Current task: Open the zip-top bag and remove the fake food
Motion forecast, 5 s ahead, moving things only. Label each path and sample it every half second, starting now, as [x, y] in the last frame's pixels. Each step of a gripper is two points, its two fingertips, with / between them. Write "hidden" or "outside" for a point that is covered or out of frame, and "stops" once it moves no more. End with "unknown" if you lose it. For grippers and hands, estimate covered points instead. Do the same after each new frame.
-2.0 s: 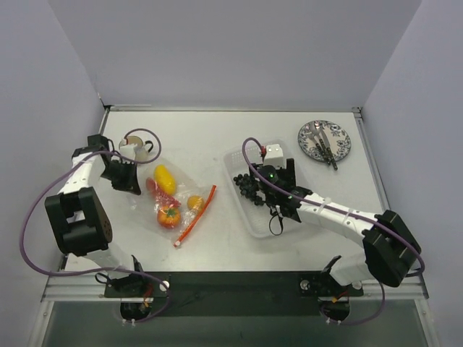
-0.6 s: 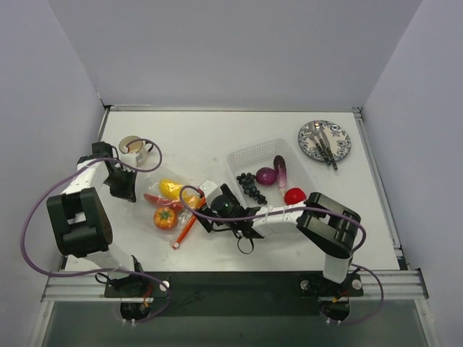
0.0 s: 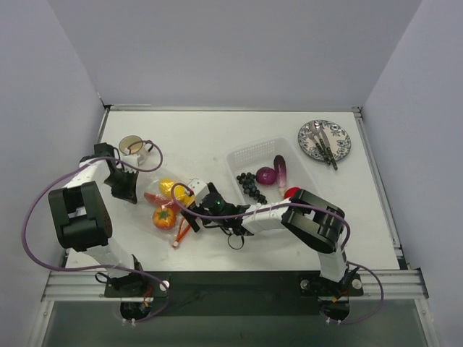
small yellow-orange fake citrus: [187, 200] [183, 200] hidden hidden hidden hidden hidden [273, 193] stops
robot's left gripper: [136, 202]/[136, 202] [136, 203]/[136, 203] [136, 204]/[136, 204] [135, 204]/[135, 204] [136, 204]/[136, 204] [137, 204]/[137, 204] [137, 204]/[137, 204] [139, 204]/[139, 204] [144, 204]/[144, 204] stops
robot's right gripper: [187, 219]/[203, 202] [178, 212]/[193, 197] [187, 211]/[196, 201] [220, 190]/[233, 182] [241, 177]/[265, 171] [204, 217]/[212, 208] [183, 215]/[193, 204] [175, 219]/[188, 204] [170, 213]/[182, 197] [163, 208]/[174, 191] [169, 206]/[173, 201]

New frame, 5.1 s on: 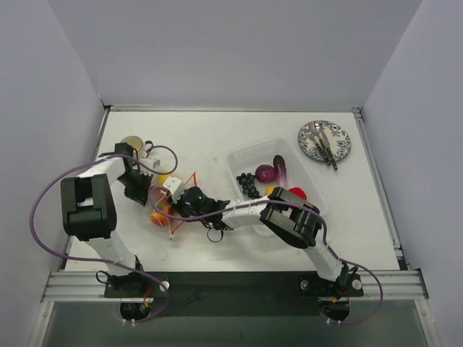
clear zip-top bag with orange zipper: [168, 202] [168, 204] [166, 203] [171, 201] [174, 200] [177, 198] [177, 200] [176, 202] [171, 206] stops
small yellow-orange fake citrus: [273, 193] [278, 191] [289, 186] [309, 175] [315, 174] [312, 176] [300, 179] stops
fake watermelon slice: [164, 199] [194, 190] [239, 163] [271, 149] [304, 161] [307, 167] [293, 171] [289, 173] stops
yellow fake mango: [167, 184] [166, 184] [155, 188] [168, 189] [176, 190] [181, 190] [183, 191] [183, 191] [179, 193] [182, 194] [182, 196]
orange fake tomato with green stem: [161, 215] [163, 217] [162, 216] [165, 213] [171, 213] [178, 213] [181, 214] [179, 215] [174, 216] stops
white plastic basket: [275, 186] [281, 182] [297, 174] [306, 169] [307, 168] [302, 170] [290, 175] stops
dark fake grapes: [251, 187] [256, 184] [270, 177] [286, 176] hidden hidden hidden hidden [265, 180] stops
purple fake onion: [265, 173] [270, 170] [284, 164] [292, 161] hidden hidden hidden [272, 165] stops
purple fake eggplant: [280, 173] [285, 171] [299, 165] [305, 157] [306, 156] [301, 156] [288, 158] stops
round red fake fruit: [296, 196] [299, 195] [306, 194] [327, 185] [332, 183] [329, 184] [317, 185] stops
robot's left gripper: [147, 205]/[147, 205] [139, 204]/[139, 204] [135, 203]/[135, 203] [140, 192]/[140, 192] [142, 193]/[142, 193] [146, 188]/[146, 188] [147, 190]/[147, 190] [146, 201]/[146, 201] [135, 205]/[144, 208] [144, 192]/[144, 192] [142, 201]/[142, 201]
robot's right gripper: [171, 204]/[172, 203] [198, 206]/[200, 203] [242, 191]/[245, 189] [269, 168]/[273, 168] [282, 162]/[307, 164] [273, 175]/[288, 175] [256, 173]/[269, 172] [234, 185]/[252, 178] [211, 217]/[222, 206] [199, 217]/[210, 205] [201, 223]/[210, 211]

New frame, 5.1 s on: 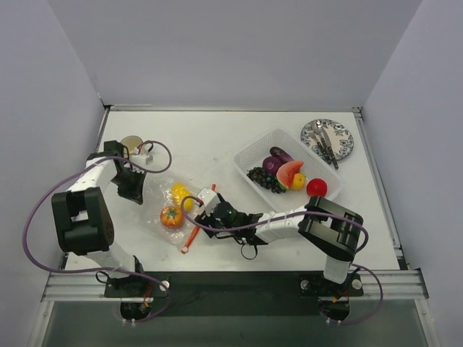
clear zip-top bag with orange zipper: [174, 207] [169, 209] [167, 208] [166, 207] [163, 205] [163, 202] [162, 201] [159, 200] [163, 202] [167, 203] [172, 203]
small yellow-orange fake citrus: [297, 181] [297, 181] [297, 181] [297, 181] [297, 181] [297, 181] [297, 181] [297, 181] [297, 181] [300, 183] [299, 196]
yellow fake mango: [182, 197] [180, 197] [178, 196] [177, 197] [174, 197] [172, 192] [178, 189] [195, 186] [253, 155] hidden [284, 168]
orange fake tomato with green stem: [171, 216] [169, 216] [168, 216] [166, 217] [160, 214] [157, 210] [154, 211] [152, 210] [158, 208] [162, 209] [166, 209]
robot's left gripper: [142, 203]/[142, 203] [138, 207]/[138, 207] [138, 206]/[138, 206] [139, 206]/[139, 206] [139, 206]/[139, 206] [142, 207]/[142, 207] [142, 207]/[142, 207] [130, 206]/[130, 206] [130, 204]/[130, 204] [134, 204]/[134, 204] [140, 204]/[140, 204]
robot's right gripper: [202, 224]/[212, 212] [199, 221]/[209, 210] [190, 216]/[199, 205] [179, 218]/[191, 203] [174, 216]/[189, 197] [167, 200]/[184, 183] [177, 198]/[185, 190] [197, 199]/[206, 191] [245, 173]/[258, 170] [250, 159]/[277, 155] [213, 215]/[227, 201]

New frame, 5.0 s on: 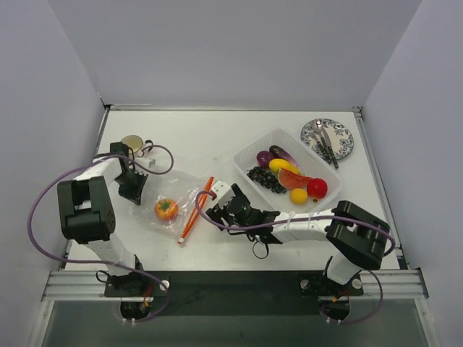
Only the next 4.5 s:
clear zip-top bag with orange zipper: [172, 203] [172, 203] [172, 204] [170, 203] [170, 204] [171, 205] [171, 201] [184, 198] [190, 197] [190, 197]
orange fake tomato with green stem: [166, 209] [167, 209] [166, 210] [164, 209] [165, 208] [166, 208] [194, 194] [243, 166] [248, 163] [248, 163]
robot's left gripper: [139, 204]/[139, 204] [140, 204]/[140, 204] [141, 204]/[141, 204] [148, 200]/[148, 200] [154, 202]/[154, 202] [160, 204]/[160, 204] [148, 205]/[148, 205] [156, 197]/[156, 197] [158, 191]/[167, 193] [155, 171]/[173, 177]
robot's right gripper: [215, 213]/[229, 199] [197, 216]/[209, 201] [189, 221]/[201, 206] [171, 222]/[183, 203] [165, 223]/[179, 203] [159, 221]/[172, 202] [178, 217]/[190, 202] [231, 165]/[253, 158] [258, 154]/[284, 154] [274, 166]/[302, 166]

